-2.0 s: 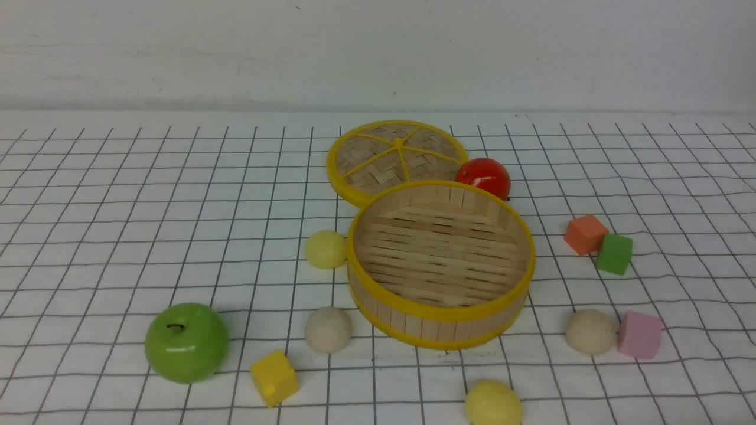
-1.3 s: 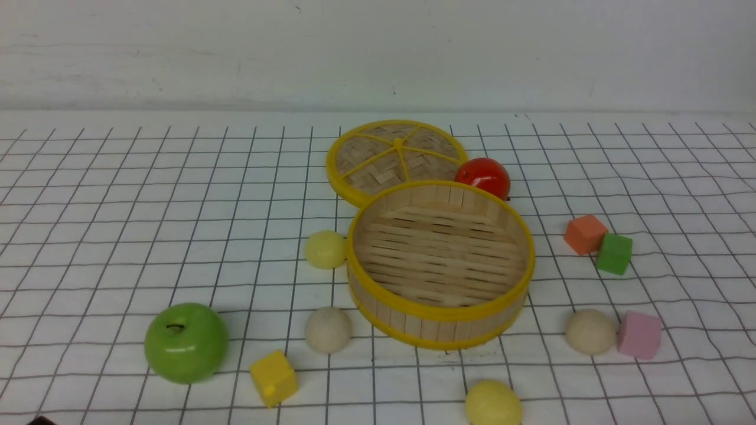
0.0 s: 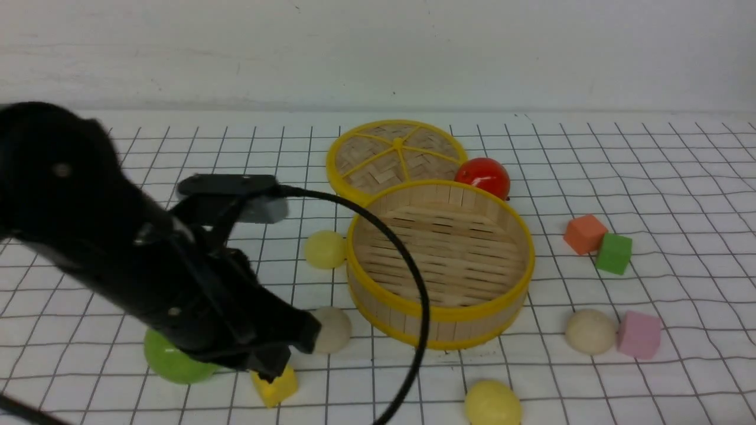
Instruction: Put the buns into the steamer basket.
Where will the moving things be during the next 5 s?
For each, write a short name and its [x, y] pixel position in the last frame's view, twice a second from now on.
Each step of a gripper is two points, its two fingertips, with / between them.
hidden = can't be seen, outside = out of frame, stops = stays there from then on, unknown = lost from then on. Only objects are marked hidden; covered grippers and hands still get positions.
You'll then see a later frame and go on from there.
white bun: [328, 329] [328, 329] [328, 331] [327, 332] [327, 331] [328, 332] [327, 336] [362, 312] [396, 288] [417, 274] [417, 274]
robot's left gripper: [286, 333]/[286, 333] [323, 301]/[347, 307] [337, 304]/[361, 310] [341, 316]/[344, 317] [332, 294]/[354, 301] [339, 293]/[361, 300] [347, 306]/[356, 309] [362, 256]/[363, 256] [430, 241]/[433, 242] [418, 209]/[463, 218] [322, 196]/[338, 199]

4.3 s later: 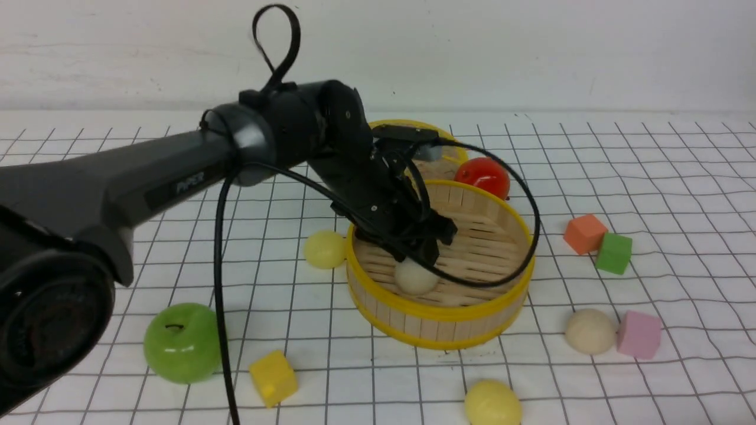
yellow bun: [326, 249] [326, 249] [326, 249] [326, 249] [318, 247] [376, 231] [413, 229] [409, 236] stops
robot's left gripper: [425, 237]/[450, 243] [334, 171]/[362, 178] [319, 194]/[345, 198] [331, 218]/[356, 223] [334, 220]/[346, 222] [362, 176]/[362, 176] [427, 203]/[436, 208] [403, 172]/[454, 189] [347, 166]/[347, 166] [101, 356]/[101, 356] [96, 413]/[96, 413]

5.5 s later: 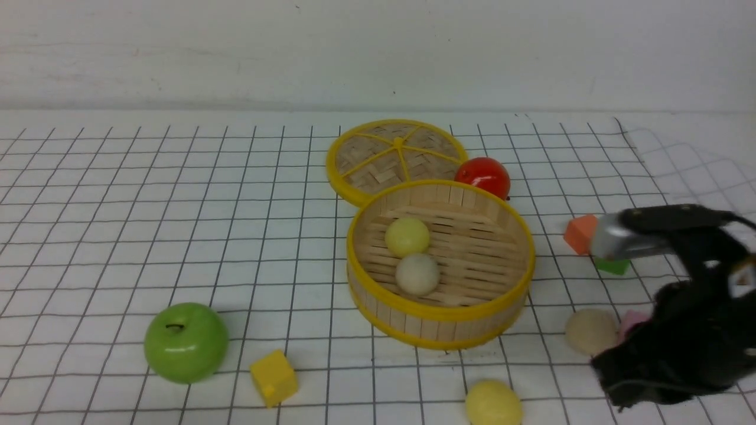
yellow bun: [493, 405] [493, 406] [493, 406] [494, 407] [498, 333] [502, 258] [486, 255] [474, 262] stops
white bun: [591, 332] [591, 332] [591, 332] [591, 332] [591, 332] [591, 332] [591, 332] [591, 332] [589, 332] [567, 314] [516, 272]
robot's right gripper: [616, 394]/[623, 392] [488, 400]/[521, 388] [475, 404]/[501, 395] [492, 405]/[494, 404] [516, 374]/[518, 373] [506, 252]/[508, 252] [470, 256]/[480, 253] [501, 234]/[544, 223] [582, 303]/[608, 302] [580, 316]/[594, 315] [561, 233]/[564, 233]

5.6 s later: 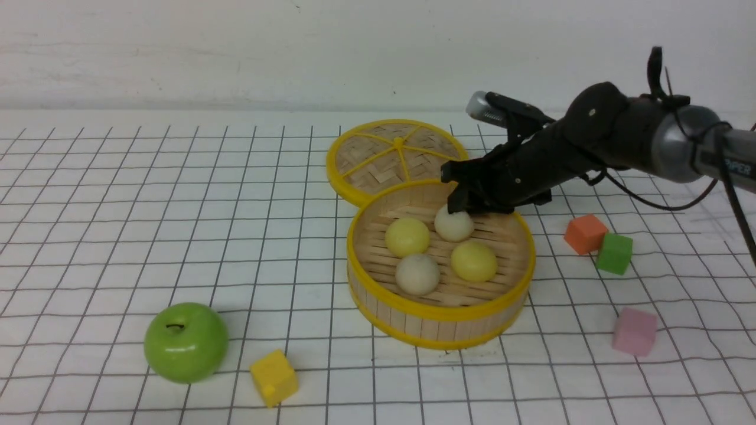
robot's left gripper: [130, 420]/[131, 421] [130, 420]/[131, 421] [130, 420]/[131, 421] [130, 420]/[131, 421] [130, 420]/[131, 421] [130, 420]/[131, 421] [129, 420]/[132, 422] [125, 411]/[128, 413] outside outside outside
robot's right gripper: [451, 204]/[460, 206] [463, 174]/[500, 175] [665, 259]/[665, 259] [716, 353]/[720, 353] outside outside stops

